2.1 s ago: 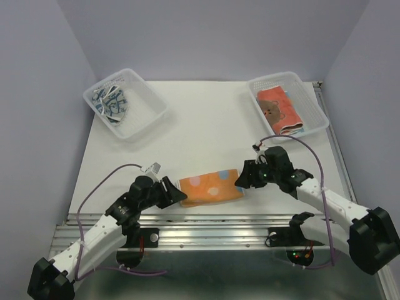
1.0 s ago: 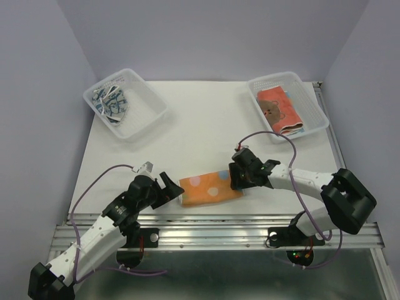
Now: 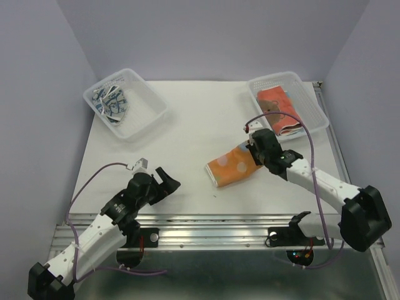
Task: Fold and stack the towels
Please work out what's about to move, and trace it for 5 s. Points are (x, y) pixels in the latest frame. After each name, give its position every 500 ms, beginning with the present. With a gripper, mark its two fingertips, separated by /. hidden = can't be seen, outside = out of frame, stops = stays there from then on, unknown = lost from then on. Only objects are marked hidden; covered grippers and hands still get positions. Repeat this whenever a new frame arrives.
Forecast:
orange polka-dot towel: (234, 165) (252, 159) (274, 152) (287, 140) (294, 129) (286, 112) (281, 111) stops
robot's left gripper: (164, 193)/(179, 184) (163, 176)/(180, 167) (159, 165)/(177, 157) (146, 161)/(165, 150) (144, 160)/(162, 149) (143, 159)/(161, 149) (141, 158)/(159, 147) (141, 156)/(159, 146) (137, 136)/(155, 123) (106, 104)/(122, 90) (107, 94)/(124, 88)
robot's right gripper: (257, 153)/(258, 152) (272, 148)/(272, 147) (296, 132)/(296, 132) (308, 113)/(308, 113) (296, 102)/(296, 102) (290, 89)/(290, 88) (283, 89)/(284, 89) (275, 96)/(287, 80) (283, 59)/(307, 53) (264, 89)/(279, 93) (254, 105)/(268, 110)

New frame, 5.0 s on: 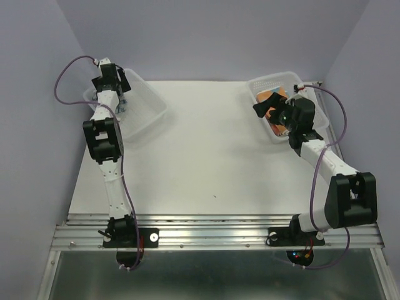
blue and white patterned towel: (110, 104) (110, 104) (110, 103) (114, 97) (145, 90) (197, 121) (214, 145) (216, 149) (218, 149) stops
robot's left gripper: (107, 94)/(124, 88) (108, 90)/(122, 85) (116, 91)/(116, 91) (108, 68)/(108, 68) (127, 35)/(127, 35) (181, 63)/(181, 63) (223, 108)/(238, 106) (183, 117)/(204, 113) (156, 151)/(174, 142) (156, 152)/(174, 143) (167, 158)/(184, 151)
robot's right gripper: (254, 105)/(268, 110) (254, 110)/(269, 116) (257, 109)/(273, 116) (259, 112)/(274, 118) (263, 116)/(279, 122) (268, 124)/(284, 129) (260, 138)/(277, 143) (215, 175)/(233, 170) (197, 178)/(215, 171) (211, 176)/(230, 172) (228, 167)/(248, 168)

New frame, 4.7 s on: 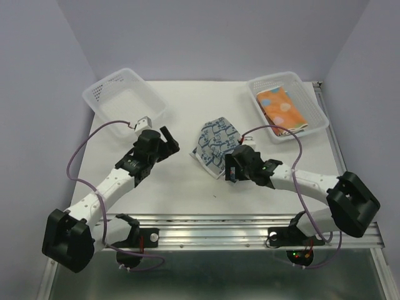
blue and white patterned towel: (221, 150) (221, 150) (221, 150) (221, 150) (221, 150) (219, 151) (217, 152) (217, 153) (214, 156) (208, 149) (209, 134)
robot's left gripper: (160, 152)/(177, 143) (172, 160)/(189, 155) (182, 154)/(196, 151) (185, 153)/(195, 152) (189, 153)/(193, 153) (189, 159)/(189, 159) (191, 163)/(191, 163) (192, 164)/(192, 164) (190, 171)/(190, 171) (190, 133)/(190, 133) (179, 110)/(179, 110)
robot's right gripper: (226, 173)/(246, 171) (232, 171)/(252, 172) (234, 171)/(254, 172) (235, 173)/(256, 173) (236, 172)/(256, 173) (233, 177)/(254, 177) (232, 181)/(249, 182) (235, 181)/(244, 182) (237, 181)/(237, 181) (234, 150)/(235, 150) (245, 121)/(246, 121)

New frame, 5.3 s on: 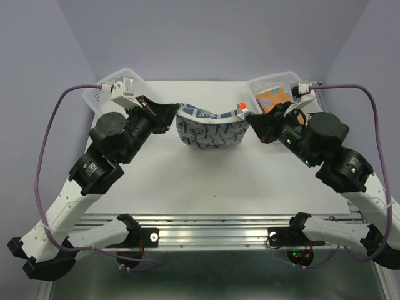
blue and white patterned towel: (211, 126) (211, 136) (211, 147) (212, 151) (211, 148) (211, 160) (211, 165) (211, 167) stops
robot's left gripper: (177, 104)/(177, 104) (176, 115)/(176, 115) (180, 111)/(180, 111) (184, 103)/(184, 103) (186, 101)/(186, 101) (183, 125)/(183, 125) (181, 153)/(181, 153) (179, 172)/(179, 172) (181, 181)/(181, 181) (174, 193)/(185, 187) (170, 168)/(187, 161)
robot's right gripper: (248, 114)/(249, 114) (261, 119)/(262, 119) (248, 113)/(248, 113) (242, 102)/(242, 102) (237, 102)/(237, 102) (237, 127)/(237, 127) (238, 157)/(238, 157) (236, 175)/(236, 175) (237, 184)/(238, 184) (234, 192)/(246, 193) (231, 170)/(250, 170)

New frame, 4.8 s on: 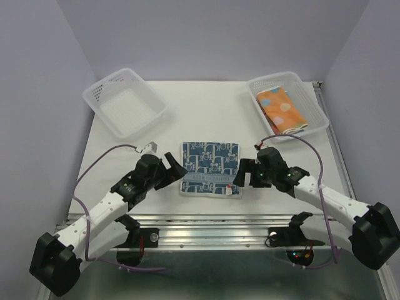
blue and white patterned towel: (211, 170) (211, 170) (211, 169) (211, 168) (211, 167) (211, 167) (211, 168) (212, 174) (212, 179) stops
robot's left gripper: (170, 179)/(186, 171) (171, 152)/(187, 146) (179, 146)/(189, 142) (185, 143)/(185, 143) (186, 143)/(186, 143) (186, 143)/(186, 143) (187, 143)/(187, 143) (185, 157)/(185, 157) (185, 169)/(185, 169) (183, 181)/(188, 179) (174, 182)/(187, 177)
robot's right gripper: (233, 182)/(251, 183) (232, 152)/(250, 153) (239, 148)/(249, 149) (236, 145)/(245, 145) (233, 139)/(241, 139) (235, 140)/(235, 140) (235, 138)/(235, 138) (237, 155)/(237, 155) (239, 166)/(239, 166) (238, 180)/(239, 180) (235, 184)/(250, 185)

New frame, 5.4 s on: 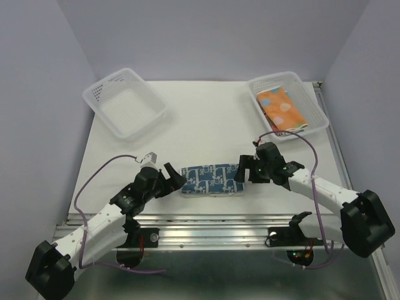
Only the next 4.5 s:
blue and white patterned towel: (212, 180) (212, 179) (221, 172) (245, 158) (269, 155) (295, 151) (293, 135) (287, 119) (281, 113) (279, 113)
robot's left gripper: (170, 186)/(185, 179) (169, 182)/(184, 176) (165, 184)/(181, 178) (163, 173)/(179, 165) (160, 156)/(178, 148) (153, 151)/(173, 142) (152, 150)/(171, 141) (148, 149)/(167, 138) stops
robot's right gripper: (234, 179)/(250, 179) (234, 179)/(241, 179) (244, 172)/(244, 172) (267, 149)/(267, 149) (280, 137)/(280, 137) (300, 125)/(300, 125) (293, 102)/(293, 102) (286, 91)/(286, 91) (280, 92)/(280, 92) (274, 98)/(282, 80)

